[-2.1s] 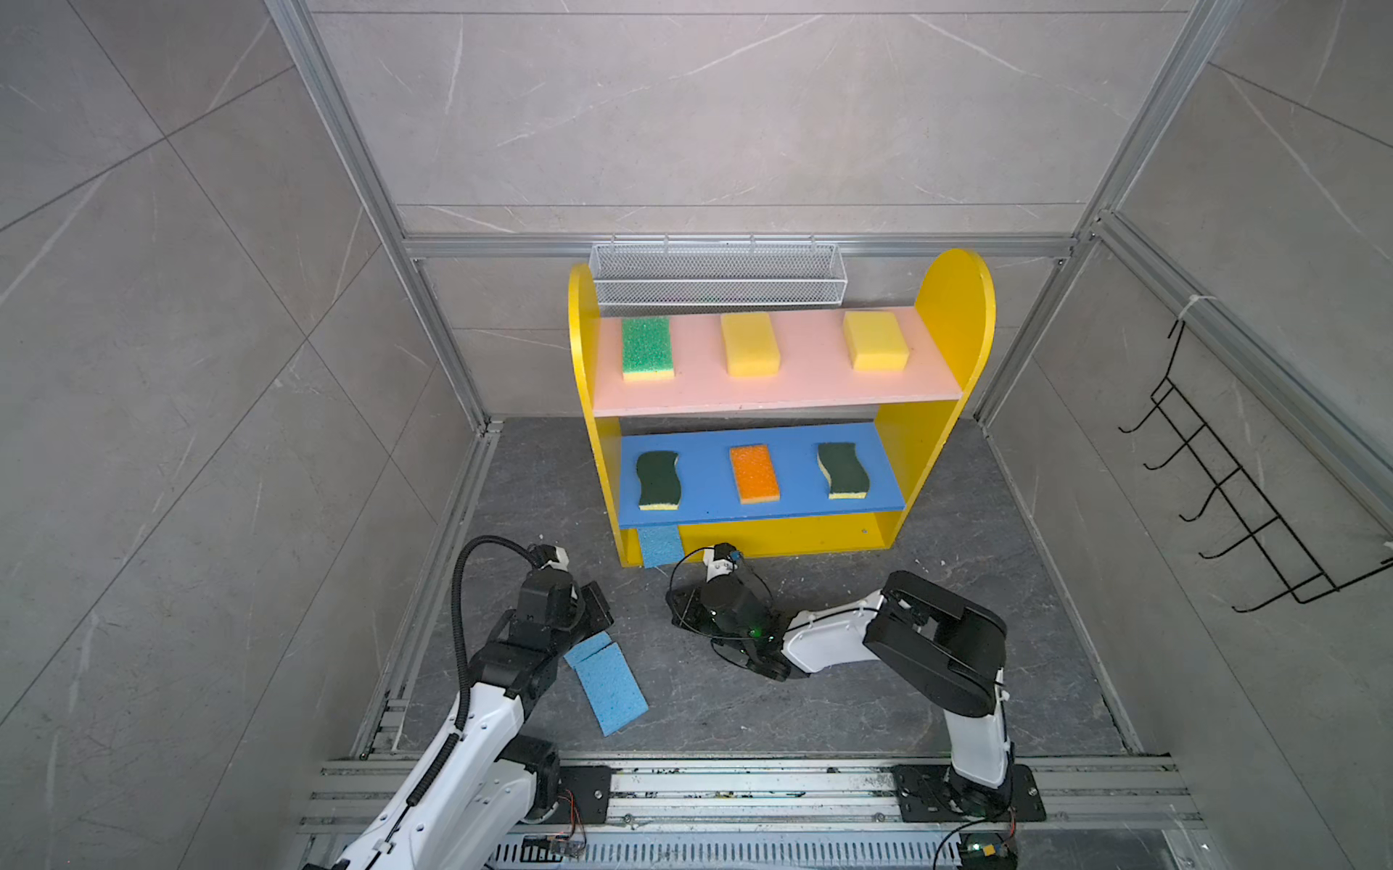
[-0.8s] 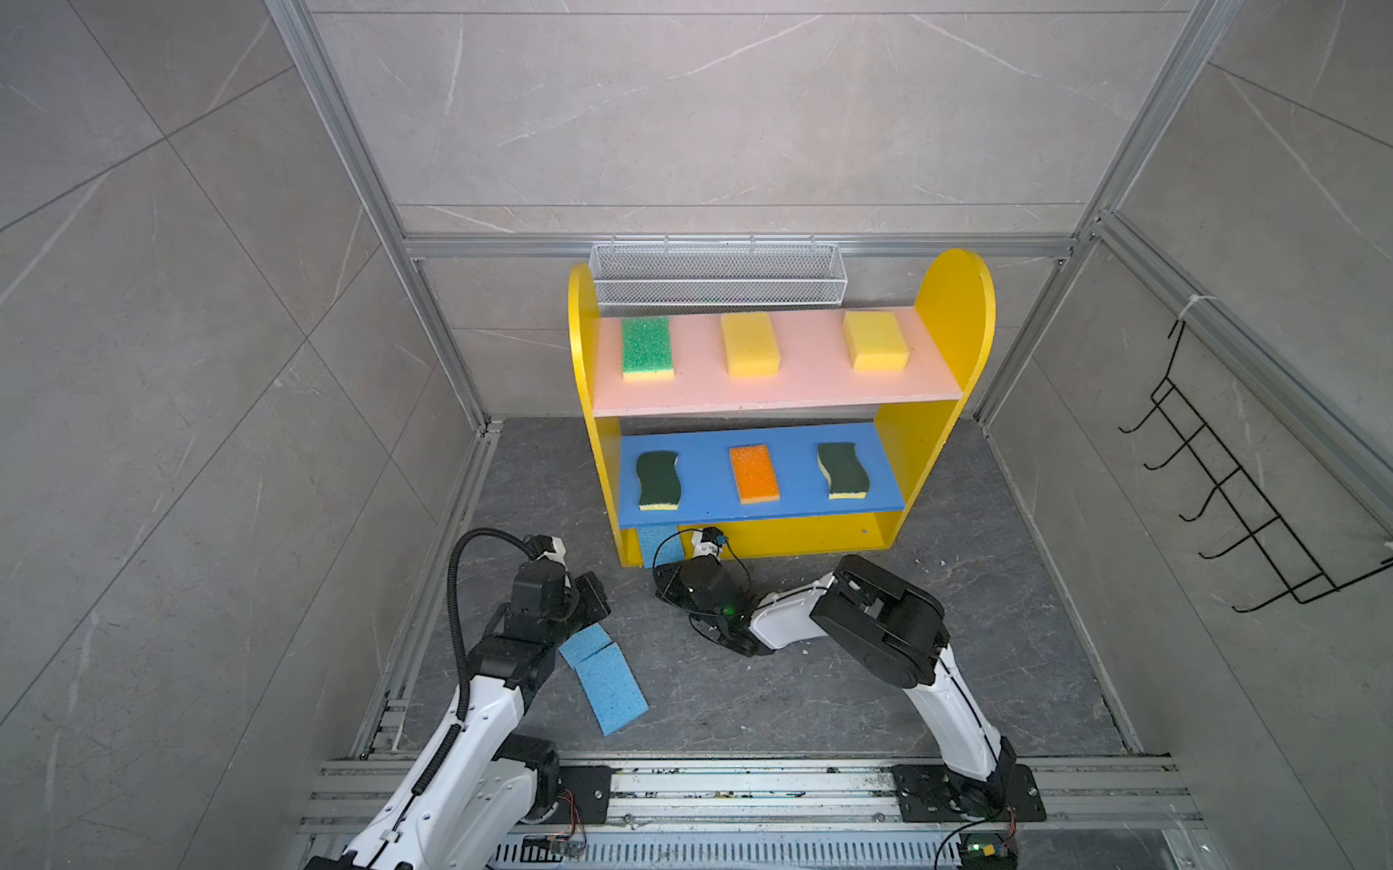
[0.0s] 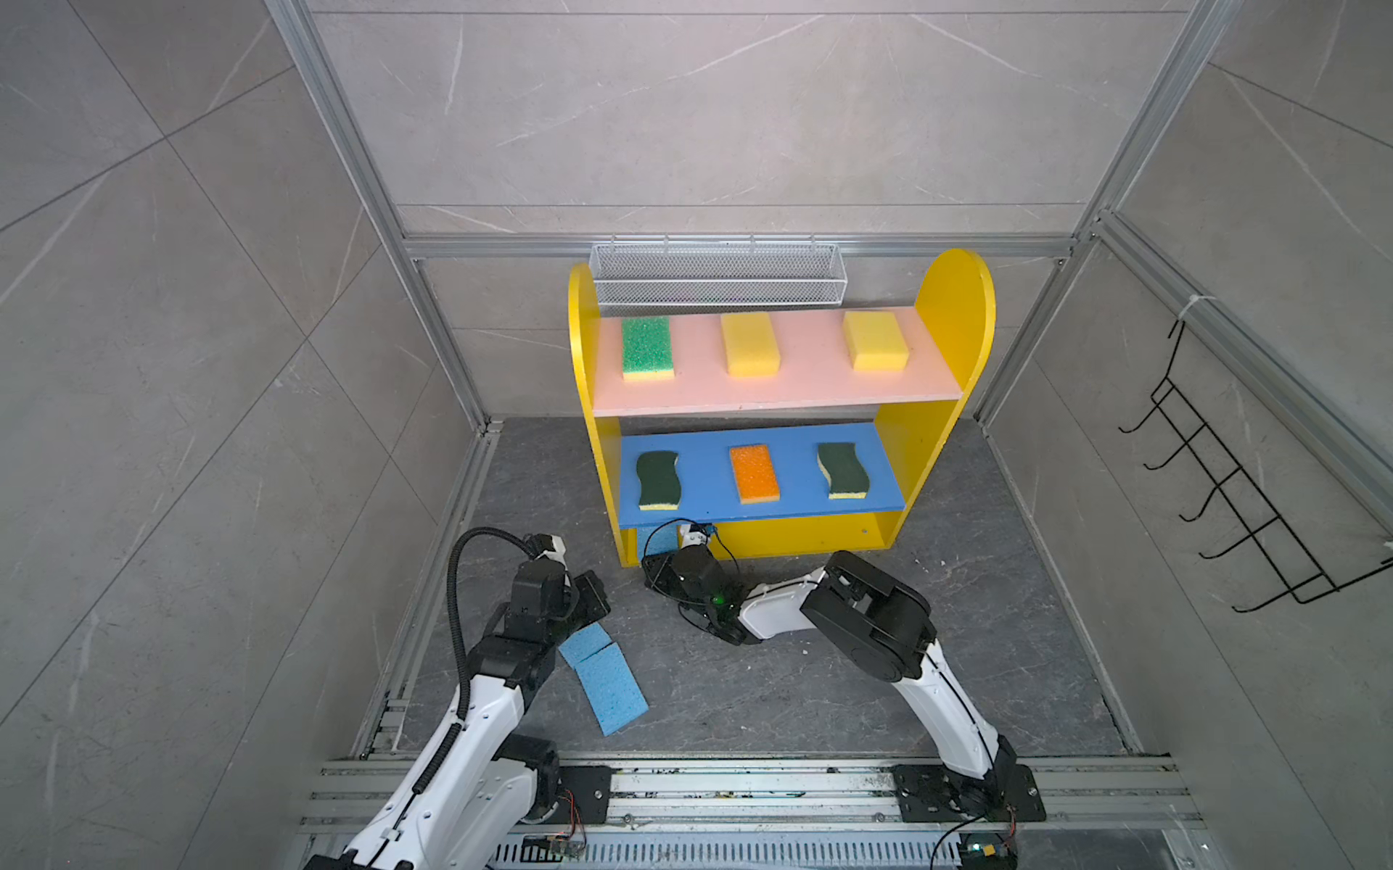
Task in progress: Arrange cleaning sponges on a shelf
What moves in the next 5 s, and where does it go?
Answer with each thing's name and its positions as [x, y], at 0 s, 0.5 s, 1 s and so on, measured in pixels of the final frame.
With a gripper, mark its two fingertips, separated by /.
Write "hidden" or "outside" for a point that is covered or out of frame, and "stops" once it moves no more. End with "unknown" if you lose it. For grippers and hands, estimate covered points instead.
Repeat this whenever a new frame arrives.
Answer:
robot's left gripper: [600, 585]/[602, 584] [600, 585]/[601, 585] [600, 585]/[601, 584] [600, 585]/[601, 584] [600, 586]/[601, 585] [580, 610]/[601, 599] [548, 646]/[582, 622] [549, 653]/[586, 625] [556, 652]/[595, 624] [561, 661]/[605, 633] [564, 661]/[613, 631]
robot's right gripper: [642, 559]/[645, 561] [642, 556]/[646, 558] [642, 553]/[646, 554] [647, 546]/[650, 548] [641, 557]/[648, 559] [657, 600]/[673, 603] [710, 608]/[750, 611] [761, 618]/[815, 616] [783, 609]/[837, 612] [789, 612]/[843, 616] [792, 615]/[846, 619]

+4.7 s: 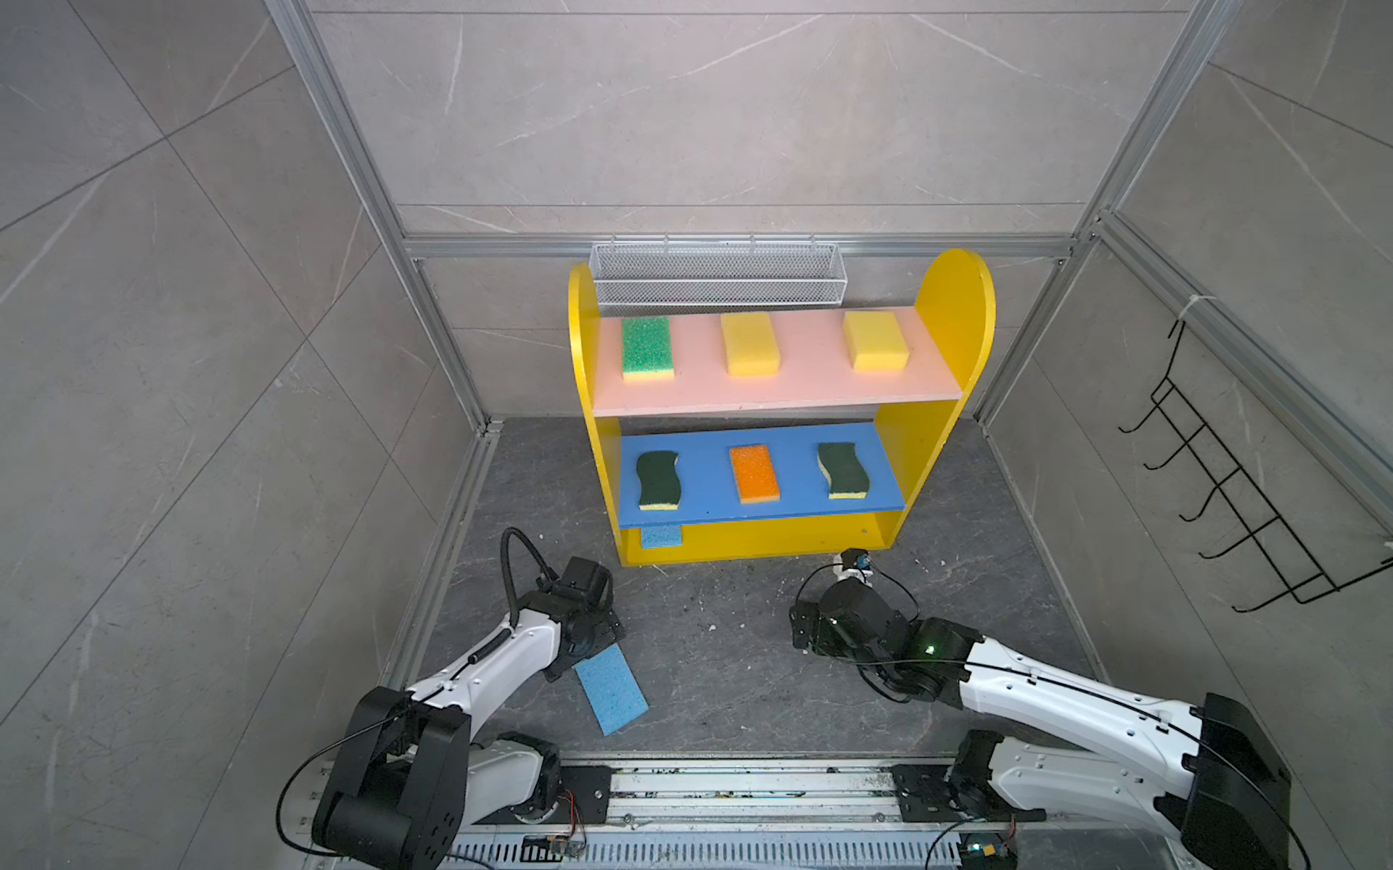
blue sponge: hidden hidden hidden hidden [644, 580] [699, 567] [742, 552] [755, 539] stops
robot's left gripper: [562, 661]/[609, 632] [564, 661]/[611, 632] [570, 659]/[608, 639] [578, 636]/[619, 625] [624, 623]/[667, 623] [679, 608]/[720, 613] [717, 582]/[757, 588] [734, 562]/[773, 565] [735, 554]/[773, 556] [742, 543]/[780, 543] [741, 536]/[778, 535]
robot's right gripper: [791, 613]/[845, 617] [793, 617]/[847, 620] [804, 614]/[859, 618] [829, 603]/[888, 607] [859, 595]/[921, 603] [870, 587]/[928, 601] stops

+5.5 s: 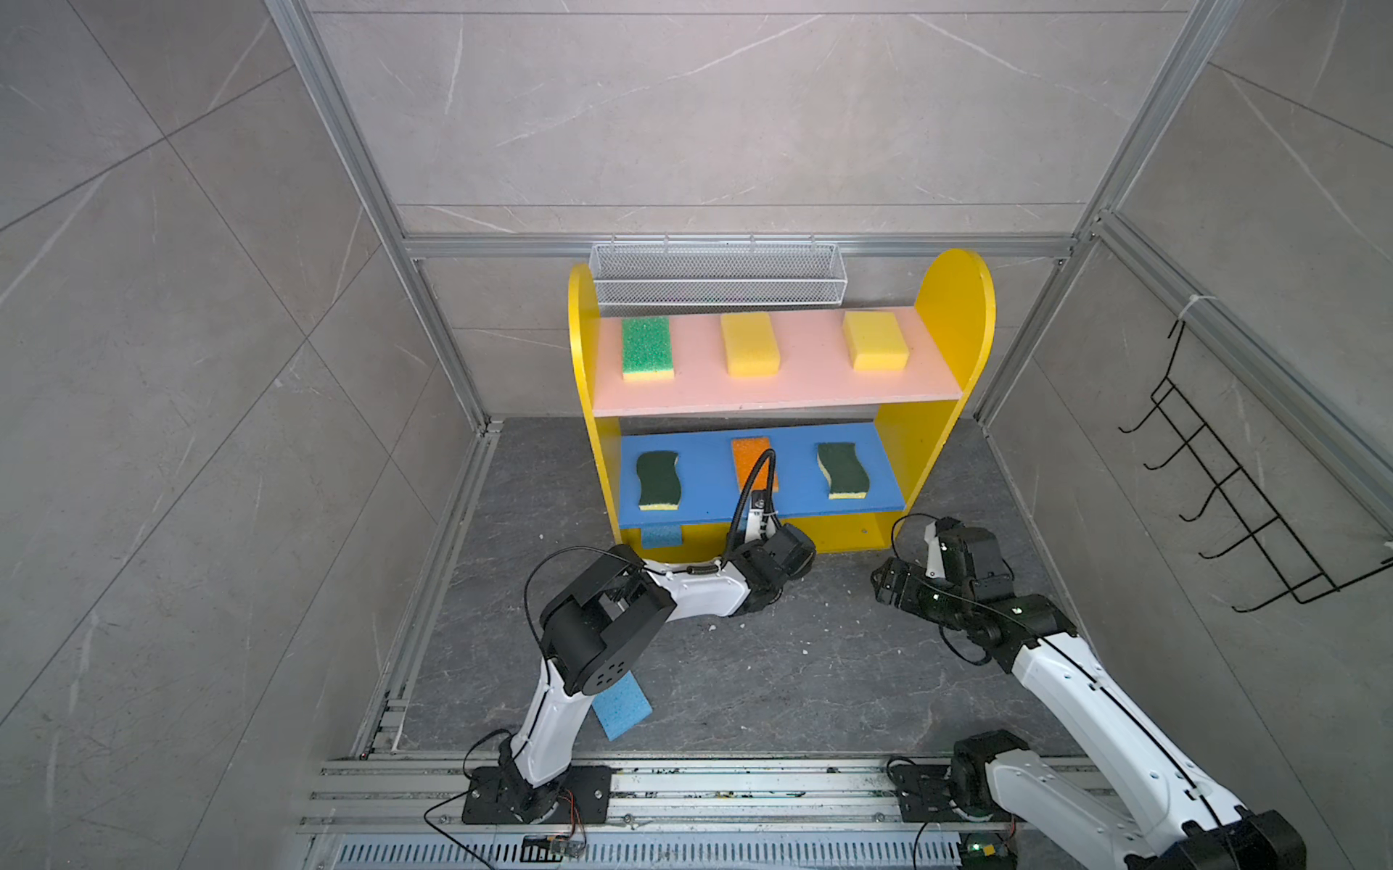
robot's left gripper: [743, 538]/[779, 538] [745, 552]/[782, 555] [740, 546]/[776, 547] [743, 533]/[780, 533] [738, 529]/[779, 528] [735, 535]/[776, 534] [734, 562]/[777, 570] [689, 590]/[731, 596] [619, 614]/[661, 608] [602, 624]/[643, 617] [596, 629]/[636, 621]
robot's right gripper: [872, 577]/[920, 594] [875, 574]/[923, 591] [875, 576]/[922, 593] [874, 578]/[921, 595] [873, 579]/[919, 595] [871, 580]/[917, 596] [869, 585]/[915, 598] [821, 600]/[858, 605] [784, 600]/[806, 607] [772, 589]/[783, 596] [761, 571]/[766, 574]

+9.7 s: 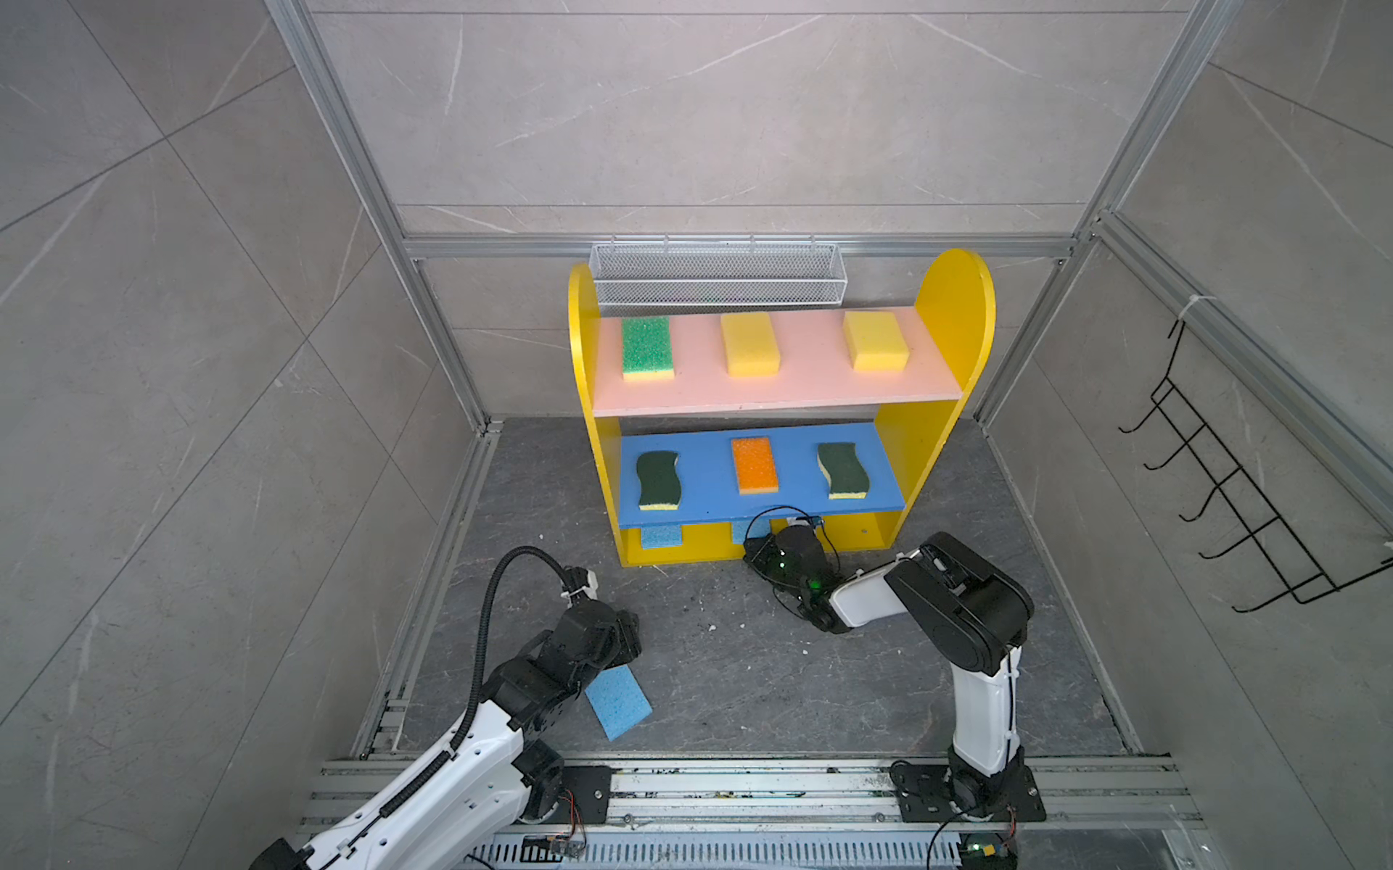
blue sponge: [614, 694] [614, 694] [614, 694] [614, 694] [614, 694] [614, 694] [614, 694] [615, 694] [617, 694] [624, 689] [645, 677]
robot's left gripper: [603, 629]/[636, 619] [600, 631]/[634, 621] [598, 635]/[636, 624] [583, 647]/[628, 631] [571, 673]/[619, 653] [572, 685]/[623, 662] [581, 699]/[631, 677] [590, 705]/[641, 684] [594, 706]/[645, 687] [601, 698]/[651, 685] [623, 674]/[672, 667]
robot's right gripper: [745, 542]/[746, 543] [744, 544]/[745, 545] [737, 562]/[745, 567] [759, 574]/[771, 582] [775, 581]/[802, 591] [781, 584]/[826, 596] [787, 581]/[836, 593] [795, 581]/[846, 592] [790, 576]/[841, 587] stops

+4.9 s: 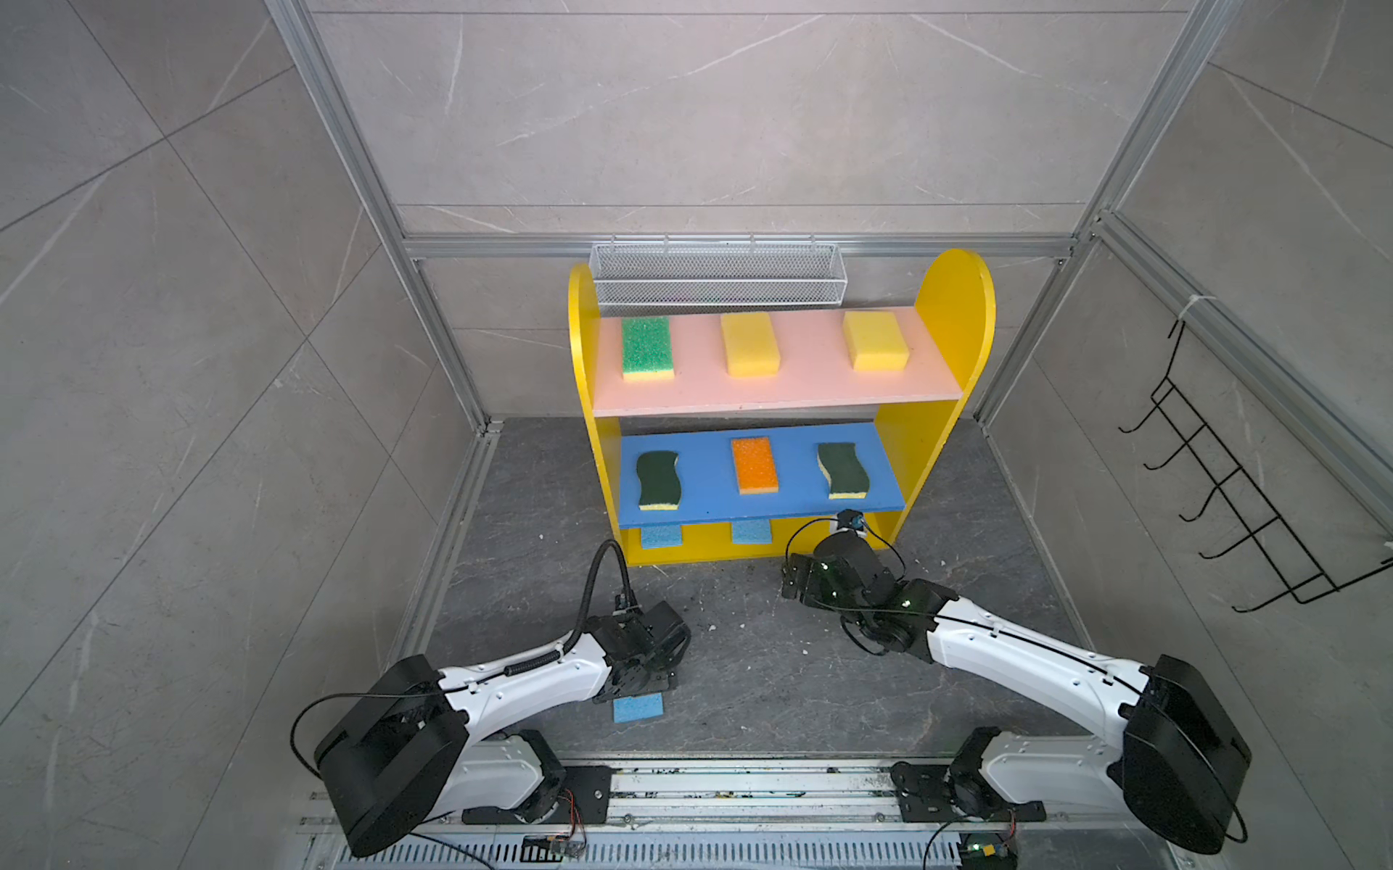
blue sponge: [635, 683] [673, 661] [673, 661] [673, 661] [676, 658] [694, 642] stops
robot's left gripper: [615, 682]/[664, 674] [651, 646]/[698, 645] [637, 643]/[687, 642] [636, 678]/[689, 683] [637, 684]/[690, 689] [678, 676]/[727, 685] [638, 664]/[689, 663] [574, 682]/[627, 670] stops
robot's right gripper: [783, 567]/[835, 577] [789, 567]/[841, 577] [790, 577]/[840, 585] [805, 578]/[858, 587] [814, 592]/[864, 602] [813, 617]/[860, 626] [751, 658]/[798, 647] [687, 683]/[734, 658] stops

